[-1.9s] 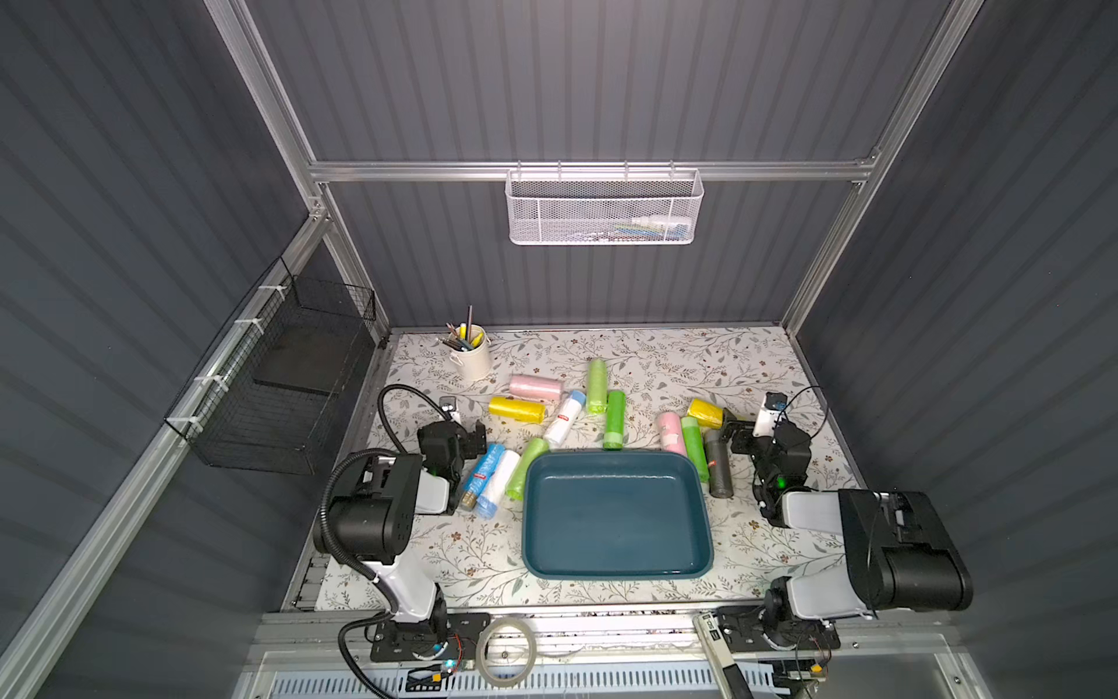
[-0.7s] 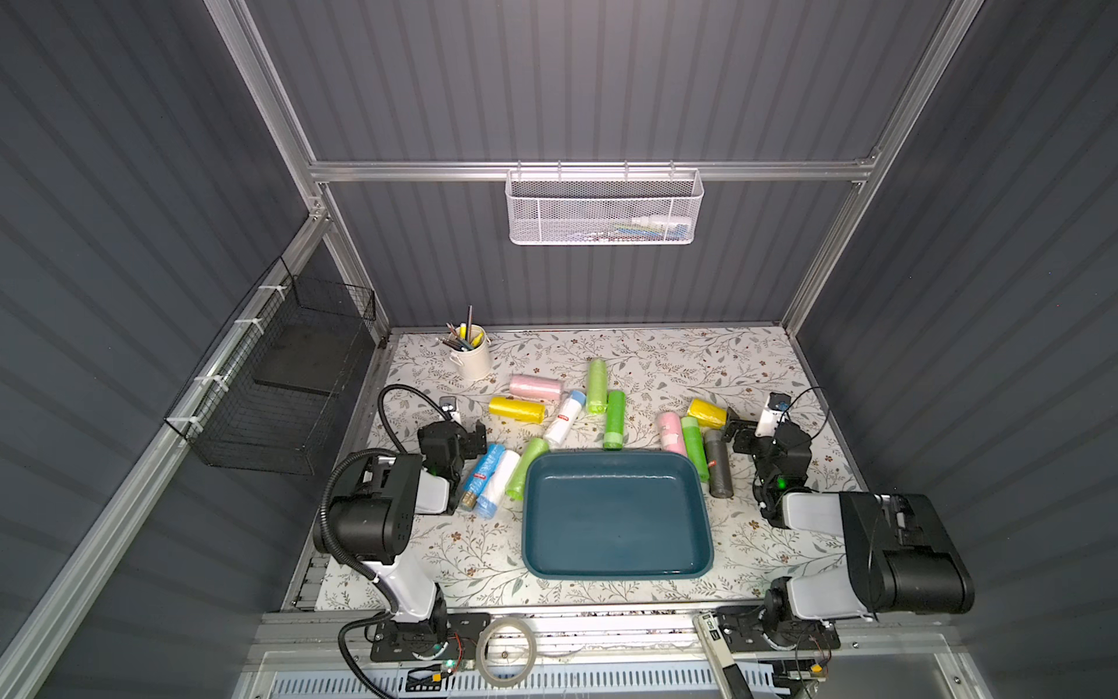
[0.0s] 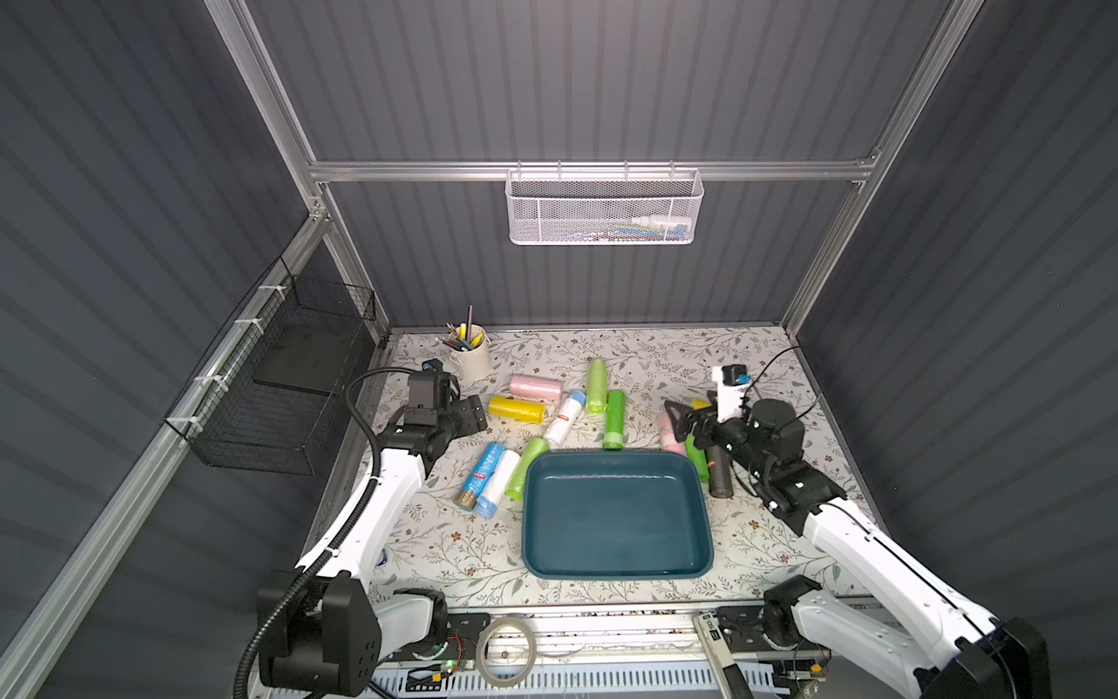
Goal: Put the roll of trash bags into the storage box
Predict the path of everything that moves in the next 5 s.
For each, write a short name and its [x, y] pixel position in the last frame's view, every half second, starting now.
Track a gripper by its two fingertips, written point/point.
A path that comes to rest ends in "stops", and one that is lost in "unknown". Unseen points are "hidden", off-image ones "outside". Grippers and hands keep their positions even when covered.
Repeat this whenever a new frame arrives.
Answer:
blue trash bag roll: [480, 475] [480, 475] [480, 475] [480, 475] [480, 475] [480, 475] [474, 473] [462, 458] [465, 437] [502, 438] [535, 458]
robot's left gripper: [444, 417]/[479, 407] [458, 431]/[485, 430] [462, 455]/[487, 460] [465, 461]/[487, 467] [468, 466]/[489, 472] [469, 469]/[488, 474] [470, 468]/[483, 472] [453, 452]/[466, 455] [463, 428]/[477, 427] [498, 432]/[509, 426] [530, 457]/[541, 451]
robot's right gripper: [667, 403]/[705, 393] [621, 460]/[649, 432] [598, 480]/[622, 444] [599, 478]/[624, 442] [600, 476]/[626, 441] [600, 477]/[626, 442] [600, 477]/[626, 442] [601, 477]/[628, 442] [623, 485]/[652, 450] [630, 494]/[658, 458] [628, 498]/[653, 460]

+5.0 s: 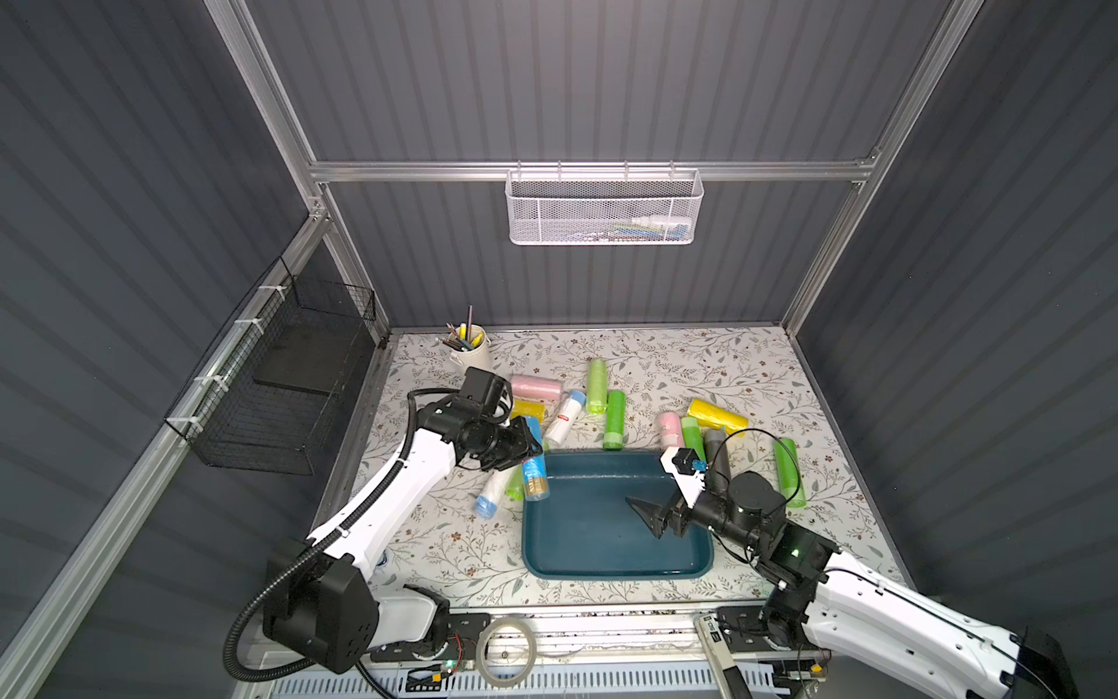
blue trash bag roll: [535, 458] [551, 483] [556, 503] [553, 511] stops
robot's left gripper: [530, 457]/[541, 451] [547, 480]/[560, 477] [556, 499]/[570, 498] [548, 510]/[563, 509] [551, 509]/[564, 508] [552, 510]/[566, 510] [547, 508]/[562, 508] [541, 508]/[562, 508] [538, 505]/[563, 504] [541, 476]/[568, 478] [465, 459]/[499, 458]

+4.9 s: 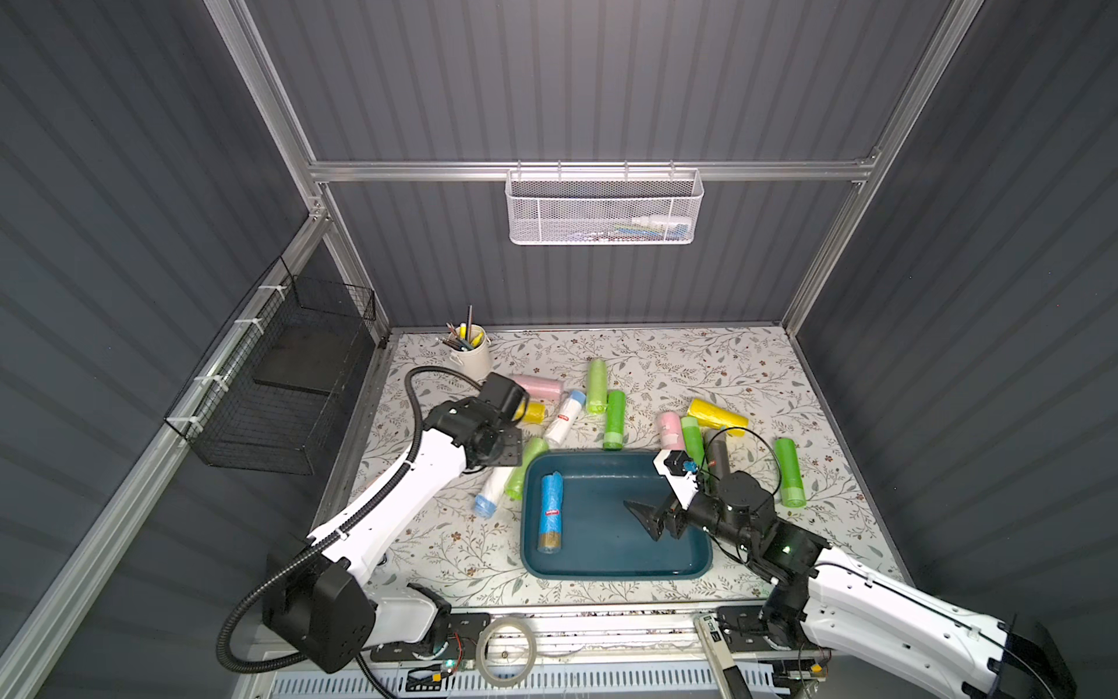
white roll with blue end: [498, 482] [498, 482] [498, 482] [492, 482] [486, 479] [488, 471] [510, 467] [539, 476] [570, 488] [568, 498] [564, 503]
robot's left gripper: [481, 452]/[514, 453] [467, 473]/[498, 475] [478, 479]/[507, 481] [481, 483]/[500, 484] [480, 479]/[494, 479] [483, 471]/[498, 470] [506, 466]/[521, 464] [533, 470]/[547, 466] [565, 490]/[580, 488] [565, 499]/[580, 498] [559, 502]/[575, 501]

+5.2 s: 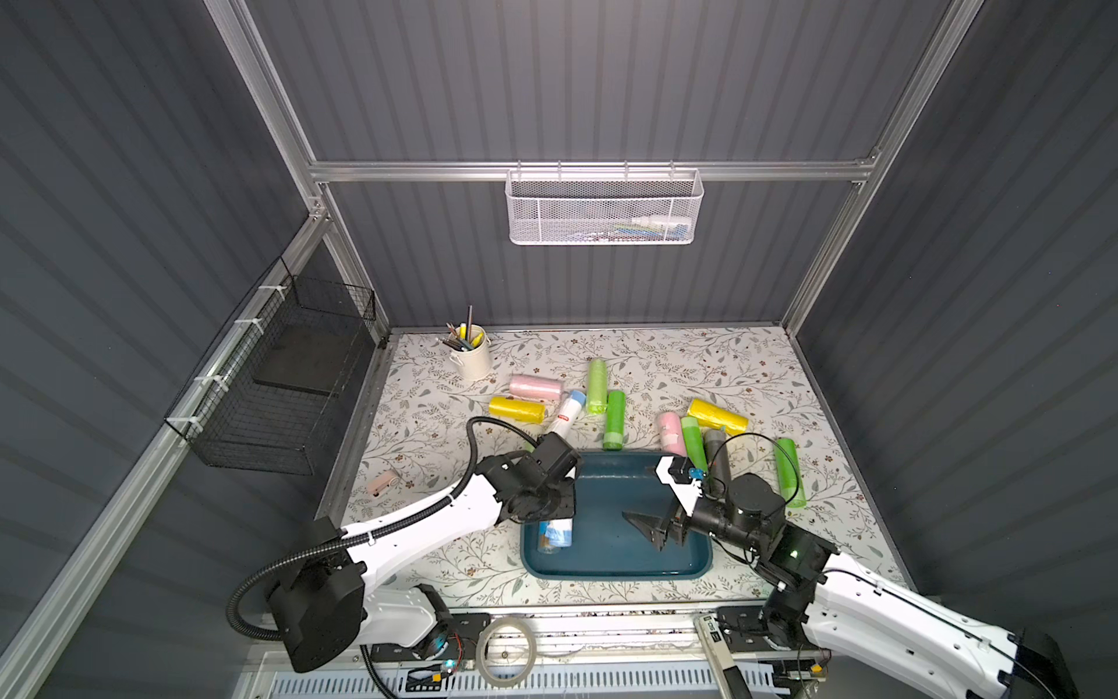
robot's left gripper: [557, 505]/[573, 504] [563, 510]/[580, 509] [563, 514]/[579, 514] [560, 515]/[577, 515] [558, 515]/[575, 515] [556, 514]/[575, 514] [554, 511]/[577, 511] [551, 500]/[575, 501] [483, 465]/[511, 463] [493, 443]/[520, 438] [511, 419]/[531, 404]

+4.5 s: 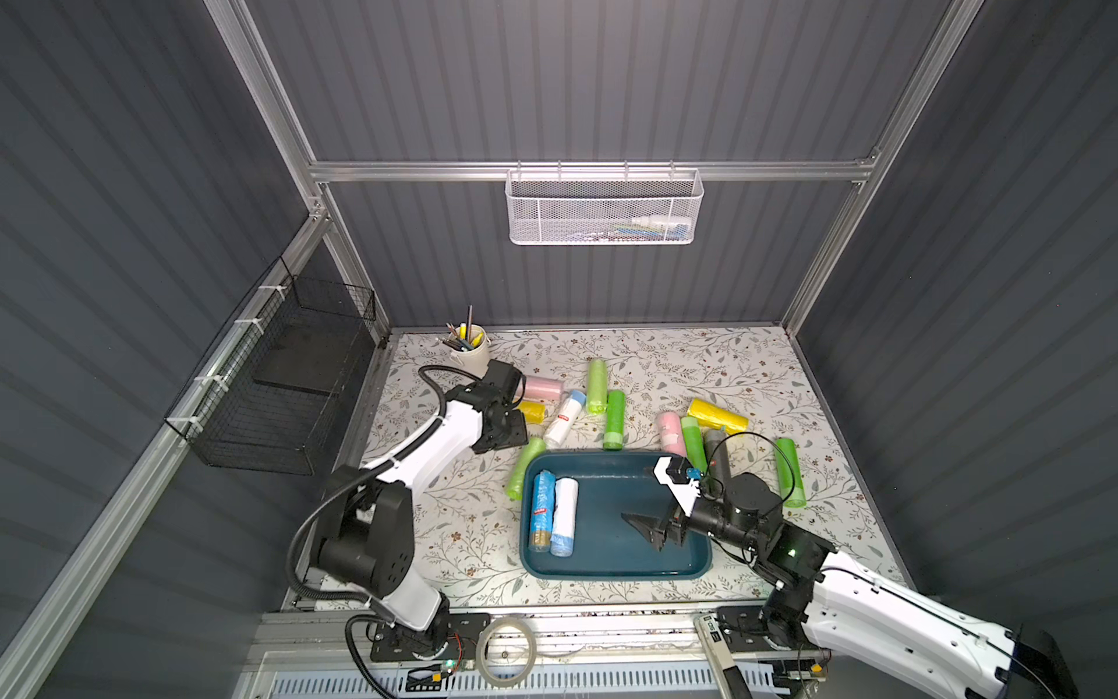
yellow trash bag roll: [515, 409] [515, 410] [515, 412] [513, 418] [507, 433] [500, 448] [526, 468] [554, 488] [580, 503] stops
robot's left gripper: [493, 443]/[520, 438] [511, 419]/[531, 404] [512, 421]/[528, 404] [509, 425]/[518, 415] [480, 438]/[490, 431] [476, 447]/[488, 441] [520, 470]/[533, 466] [551, 490]/[565, 488] [578, 508]/[592, 507] [582, 511]/[596, 510] [579, 519]/[593, 518]

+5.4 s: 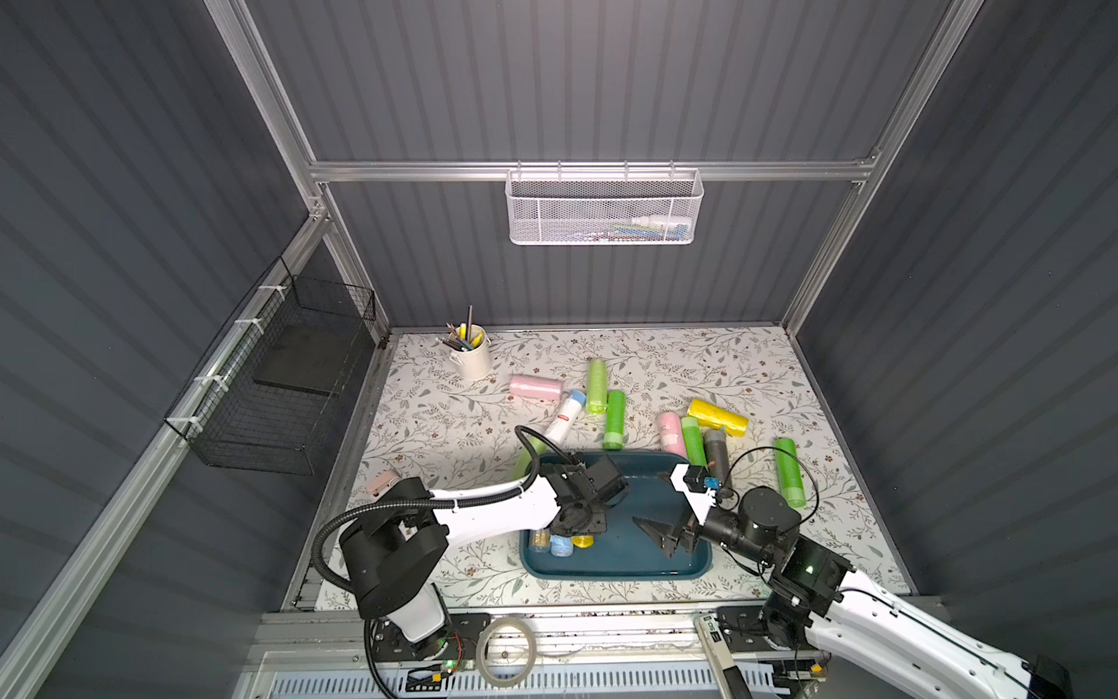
robot's left gripper: [578, 522]/[593, 521] [580, 524]/[594, 523] [581, 523]/[596, 521] [580, 522]/[597, 521] [579, 522]/[598, 520] [579, 522]/[598, 520] [577, 521]/[600, 520] [576, 512]/[600, 511] [549, 462]/[587, 462] [524, 394]/[566, 382] [525, 399]/[548, 377]

